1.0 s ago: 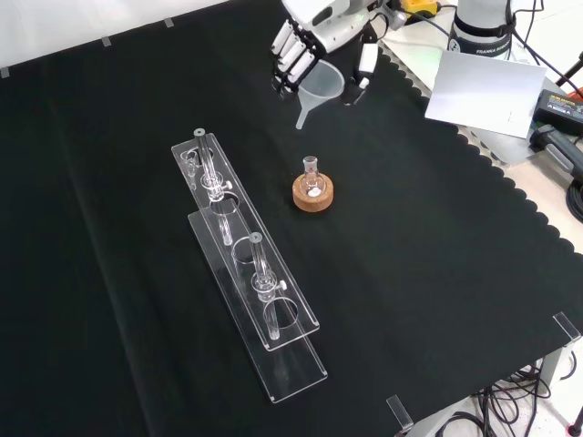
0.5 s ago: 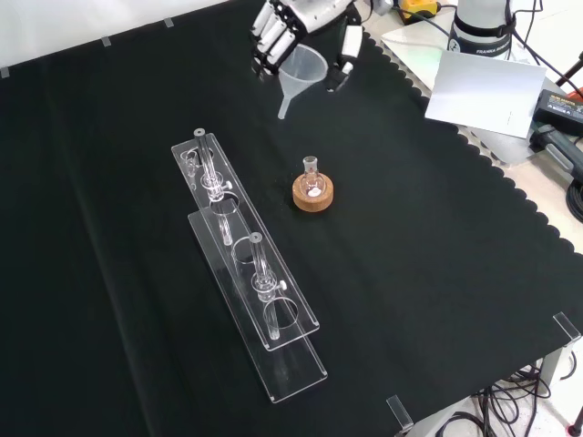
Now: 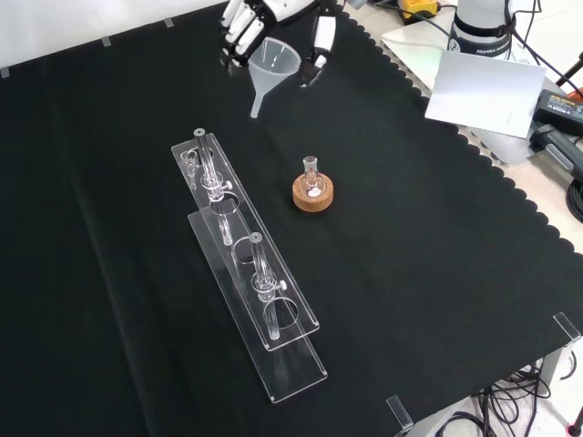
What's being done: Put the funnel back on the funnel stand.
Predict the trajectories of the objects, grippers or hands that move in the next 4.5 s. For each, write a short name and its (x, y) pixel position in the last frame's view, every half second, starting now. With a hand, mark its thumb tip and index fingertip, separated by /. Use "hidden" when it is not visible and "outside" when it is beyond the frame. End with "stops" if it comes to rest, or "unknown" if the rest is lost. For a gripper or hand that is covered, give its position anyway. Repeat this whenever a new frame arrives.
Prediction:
translucent plastic funnel: (271, 68) (251, 82) (232, 93) (216, 100) (206, 108) (204, 122) (199, 136) (194, 145) stops
white five-fingered robot hand: (303, 85)/(238, 70) (283, 98)/(217, 84) (264, 110)/(198, 96) (246, 117)/(182, 105) (235, 126)/(172, 115) (234, 138)/(171, 130) (232, 143)/(166, 141) (245, 142)/(162, 139) (262, 117)/(176, 108) (291, 76)/(207, 54)

